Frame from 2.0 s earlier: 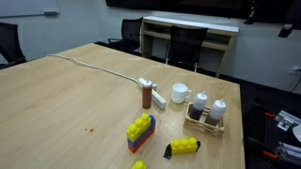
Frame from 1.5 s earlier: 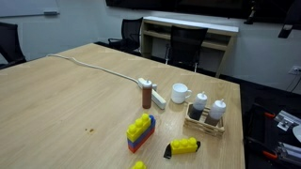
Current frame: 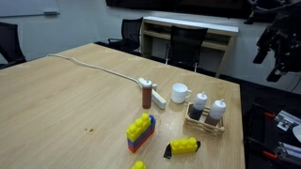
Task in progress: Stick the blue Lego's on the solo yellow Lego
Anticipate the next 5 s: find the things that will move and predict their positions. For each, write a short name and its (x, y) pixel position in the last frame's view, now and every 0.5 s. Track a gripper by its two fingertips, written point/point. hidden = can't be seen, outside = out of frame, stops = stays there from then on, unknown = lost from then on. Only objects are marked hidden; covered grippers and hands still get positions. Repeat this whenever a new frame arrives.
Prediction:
gripper: (256, 63)/(270, 79) (229, 102)/(252, 131) (224, 111)/(249, 143) (216, 122)/(242, 157) (209, 141)/outside (206, 151)/outside (202, 158)/outside outside outside outside outside

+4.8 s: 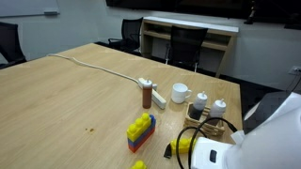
blue and green Lego stack: hidden hidden (198, 167) (196, 159) (194, 149) (192, 140) (190, 138) (186, 138) (180, 138) (177, 136) (180, 138)
gripper: outside outside (195, 166)/outside (190, 151)/(197, 164) (189, 134)/(195, 145) (192, 134)/(198, 144) (189, 131)/(194, 140) (187, 133)/(191, 142) (179, 132)/(183, 141) (176, 131)/(180, 140) (181, 133)/(184, 141)

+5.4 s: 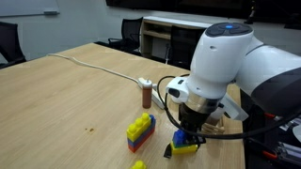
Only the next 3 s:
gripper: (182, 133)/(186, 142) (181, 132)/(184, 140) (181, 133)/(184, 142) (181, 134)/(184, 143) (182, 131)/(187, 144) (178, 123)/(185, 144) (171, 113)/(178, 136)

